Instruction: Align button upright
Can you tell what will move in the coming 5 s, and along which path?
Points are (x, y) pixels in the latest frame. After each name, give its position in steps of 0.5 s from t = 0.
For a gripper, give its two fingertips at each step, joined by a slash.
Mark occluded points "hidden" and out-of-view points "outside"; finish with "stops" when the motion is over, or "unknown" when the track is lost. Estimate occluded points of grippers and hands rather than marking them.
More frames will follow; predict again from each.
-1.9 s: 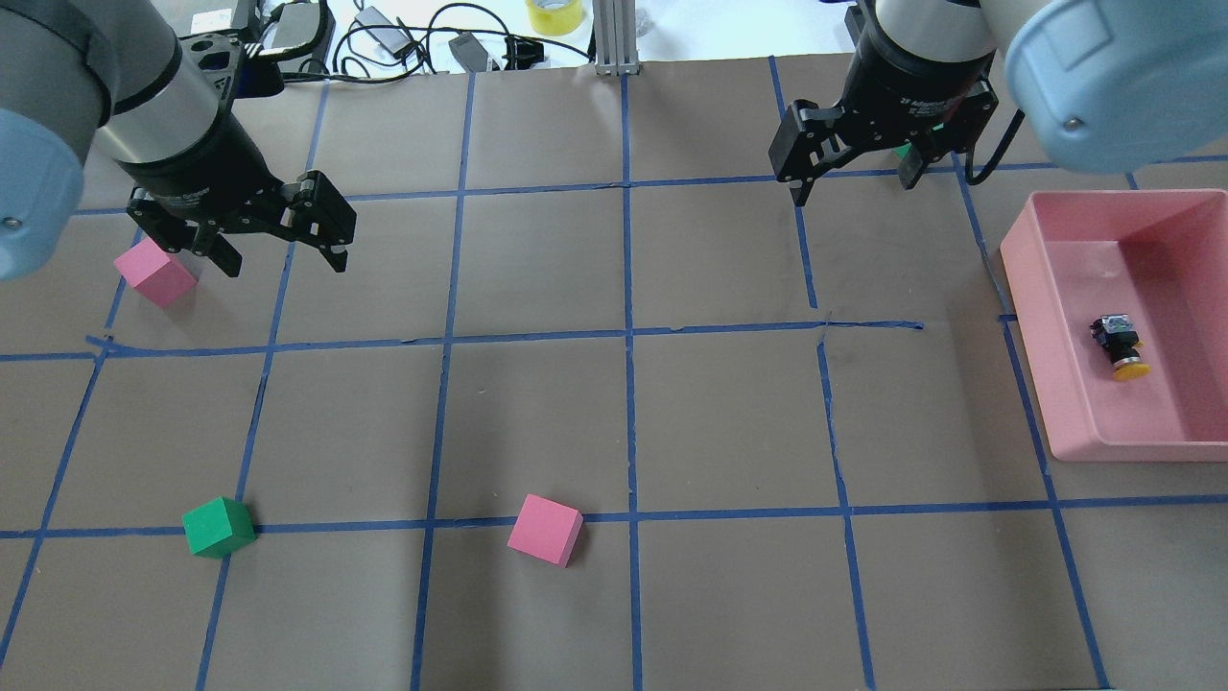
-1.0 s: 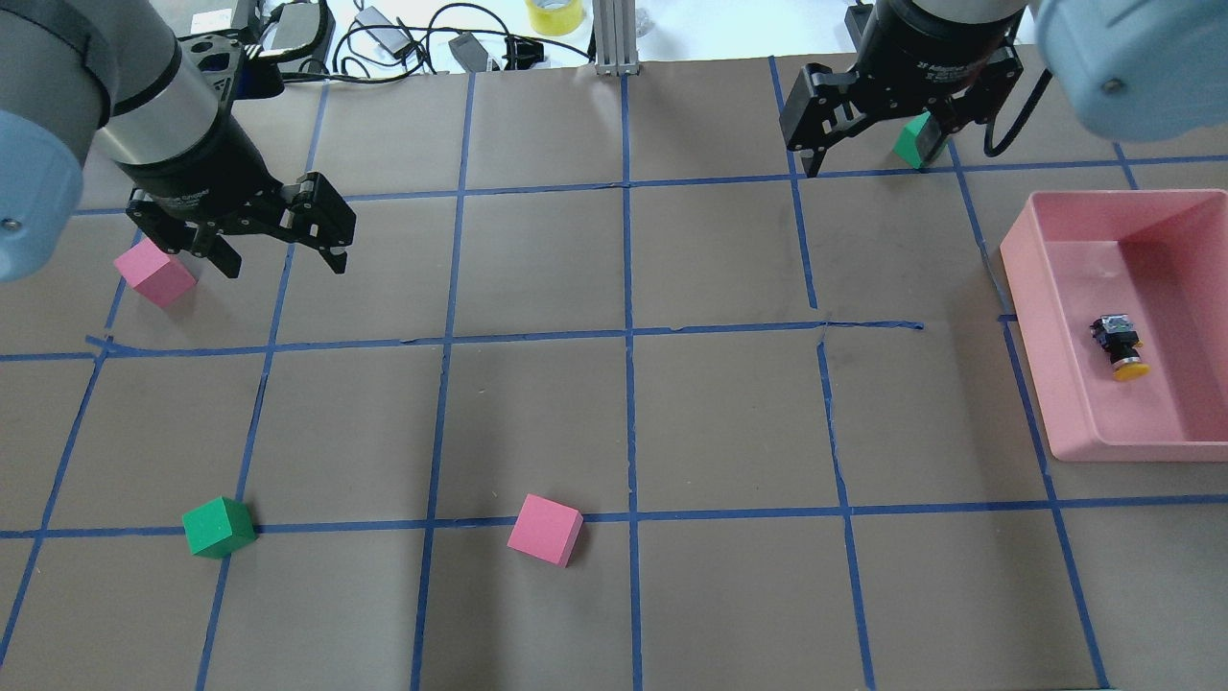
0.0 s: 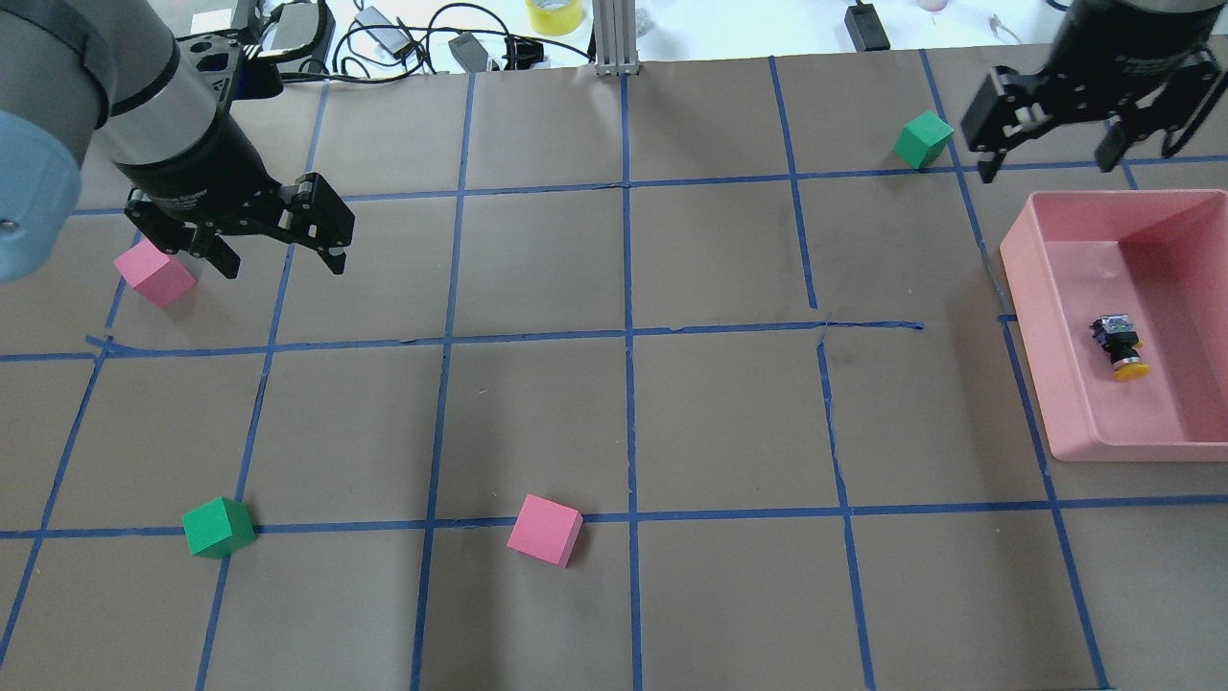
robot's right gripper: (985, 176)/(1096, 167) (1163, 222)/outside (1155, 260)/outside (1135, 266)/(1221, 258) (1148, 282)/outside (1125, 289)/(1206, 287) (1089, 296)/(1163, 296) (1082, 301)/(1152, 301) (1079, 305)/(1149, 305) (1087, 308)/(1161, 308) (1091, 319)/(1165, 318)

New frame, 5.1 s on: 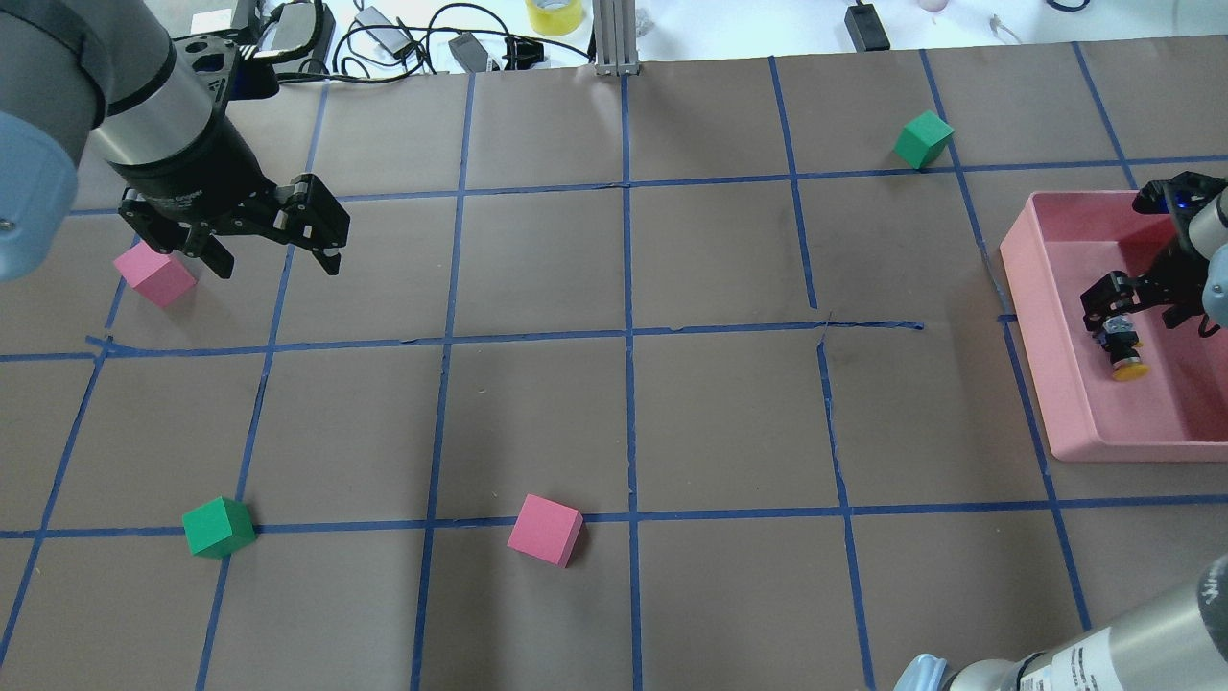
robot's right gripper: (1091, 321)/(1165, 320) (1092, 331)/(1166, 328) (1097, 337)/(1164, 333) (1109, 340)/(1140, 338) (1115, 328)/(1135, 327) (1133, 318)/(1133, 318) (1107, 319)/(1126, 318) (1070, 310)/(1117, 310) (1056, 322)/(1111, 323) (1055, 316)/(1117, 318) (1065, 299)/(1133, 301)

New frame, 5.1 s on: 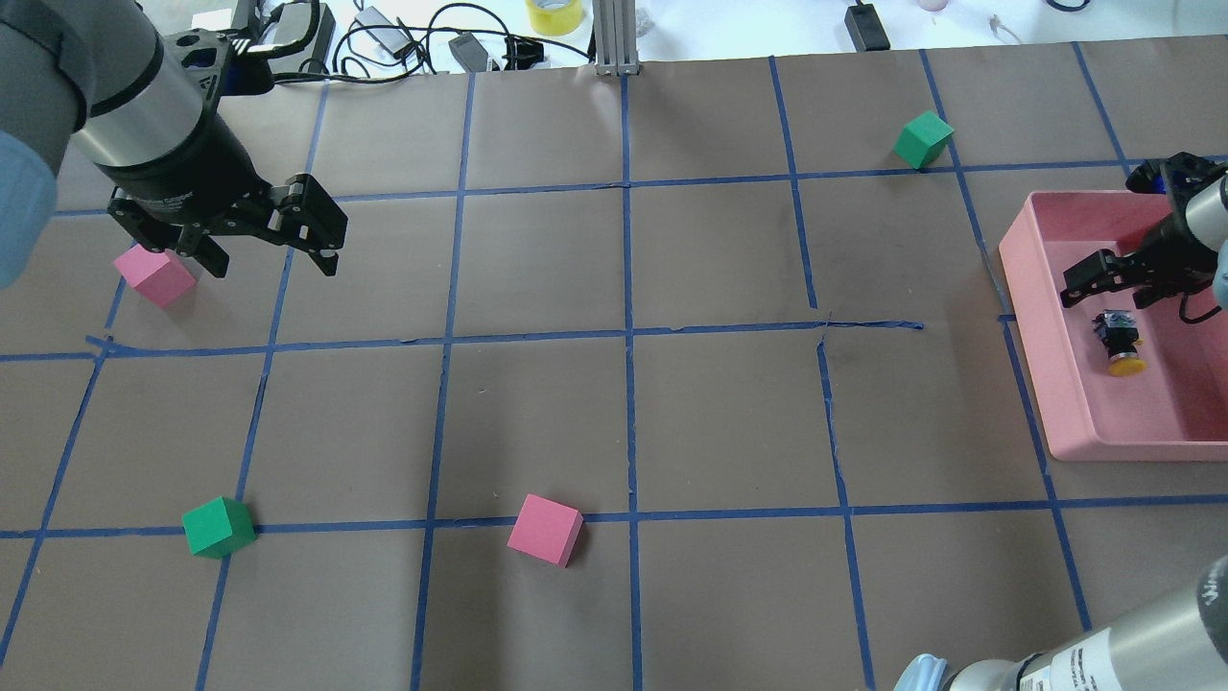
robot's right gripper: (1067, 298)/(1135, 300) (1076, 294)/(1146, 295) (1074, 319)/(1144, 317) (1066, 329)/(1135, 327) (1070, 334)/(1139, 331) (1074, 339)/(1143, 333) (1070, 346)/(1138, 341) (1084, 338)/(1154, 331) stops

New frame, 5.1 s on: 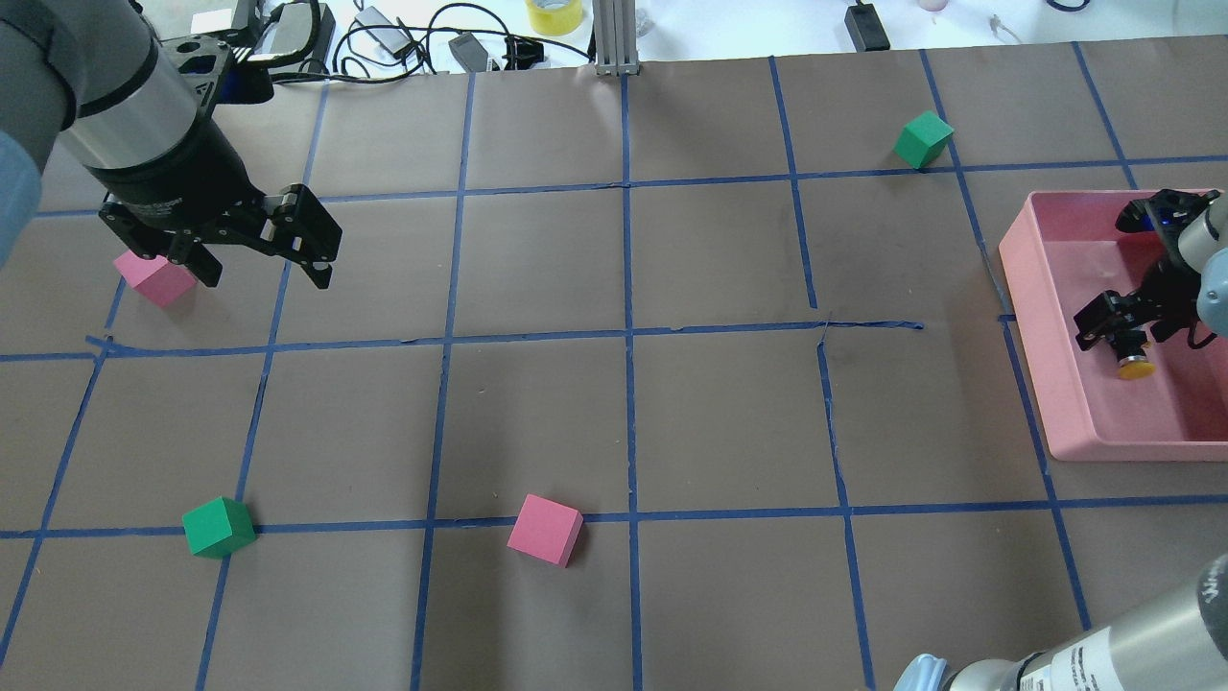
black push button with yellow cap: (1128, 347) (1123, 349) (1116, 351) (1102, 349) (1119, 332) (1143, 276) (1060, 229) (878, 222) (711, 273) (640, 316) (628, 332)
robot's left gripper: (221, 279)/(323, 280) (219, 280)/(322, 281) (220, 280)/(322, 282) (220, 280)/(323, 282) (221, 280)/(323, 282) (221, 280)/(323, 281) (221, 280)/(324, 281) (223, 284)/(325, 285) (226, 283)/(327, 285) (228, 294)/(328, 297) (218, 308)/(320, 312)
robot's right gripper: (1083, 341)/(1153, 334) (1065, 342)/(1132, 337) (1065, 344)/(1126, 339) (1080, 347)/(1109, 345) (1095, 335)/(1126, 332) (1139, 279)/(1174, 278) (1077, 215)/(1114, 212) (856, 220)/(891, 214) (684, 274)/(715, 265) (617, 319)/(646, 310) (602, 345)/(630, 337)

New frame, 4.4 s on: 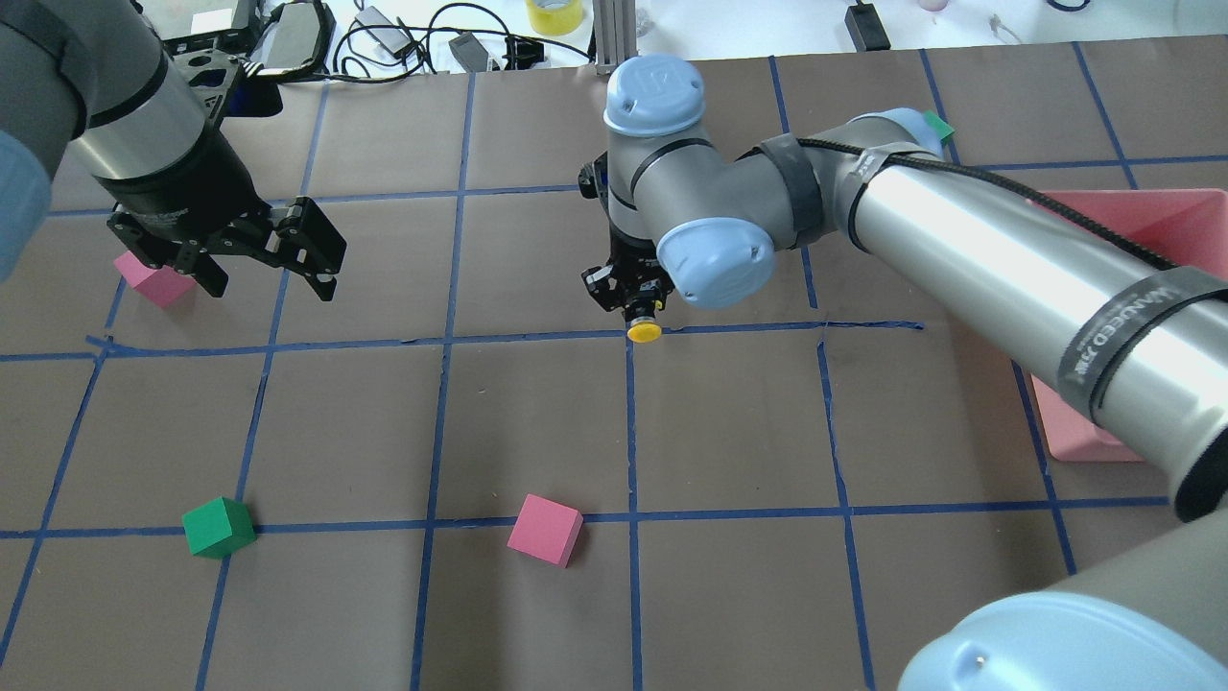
black push button with yellow cap: (643, 313) (631, 329) (619, 345) (610, 358) stops
robot's left gripper: (226, 290)/(327, 293) (224, 305)/(325, 308) (222, 345)/(324, 347) (235, 395)/(338, 392) (247, 413)/(348, 407) (311, 400)/(404, 398) (410, 399)/(492, 399) (484, 384)/(561, 380) (523, 375)/(596, 371) (546, 381)/(615, 375) (556, 379)/(622, 372)
robot's right gripper: (628, 309)/(657, 300) (606, 341)/(634, 332) (595, 355)/(623, 346) (592, 358)/(622, 349) (577, 345)/(639, 327) (652, 301)/(731, 286) (782, 246)/(880, 232) (805, 220)/(905, 212) (820, 205)/(922, 195) stops

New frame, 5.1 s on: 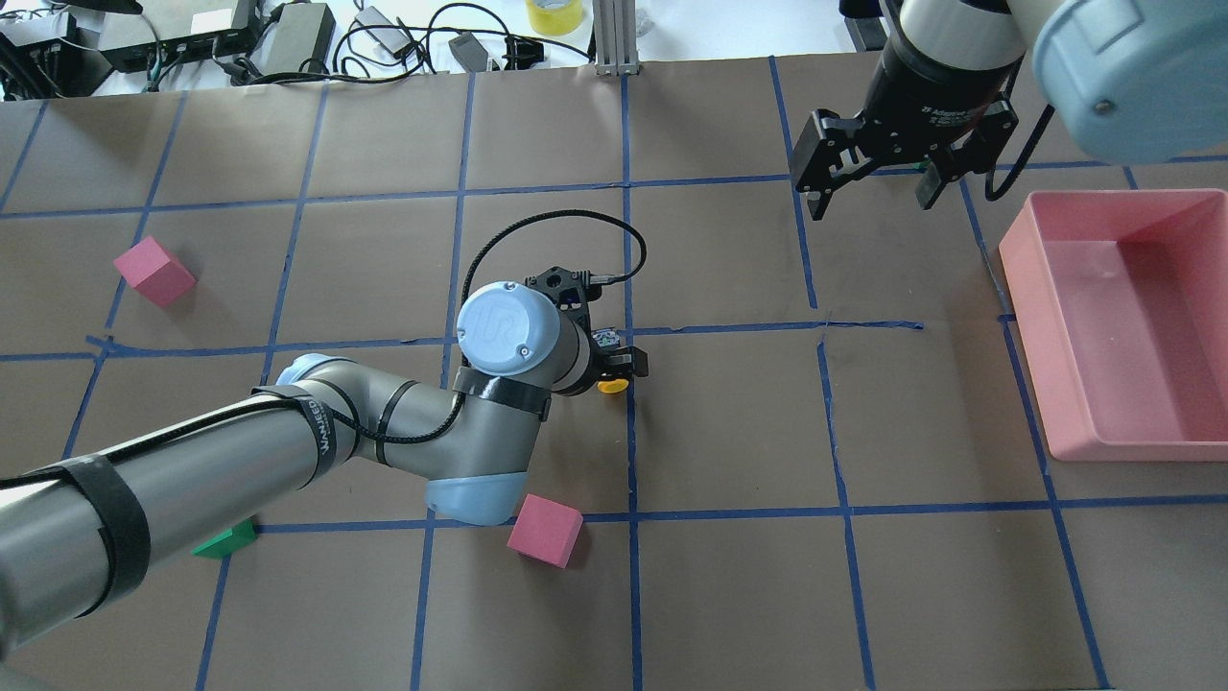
black push button with yellow cap: (610, 361) (610, 361) (610, 361) (608, 365) (613, 371) (604, 364) (612, 355) (636, 360) (633, 362) (624, 359) (616, 355)
robot's left gripper: (557, 378)/(622, 372) (566, 363)/(630, 356) (575, 373)/(635, 367) (594, 383)/(622, 379) (601, 392)/(629, 385) (595, 386)/(622, 370) (612, 372)/(632, 346) (650, 384)/(662, 354) (637, 382)/(648, 354) (630, 360)/(637, 332) (619, 364)/(624, 336)

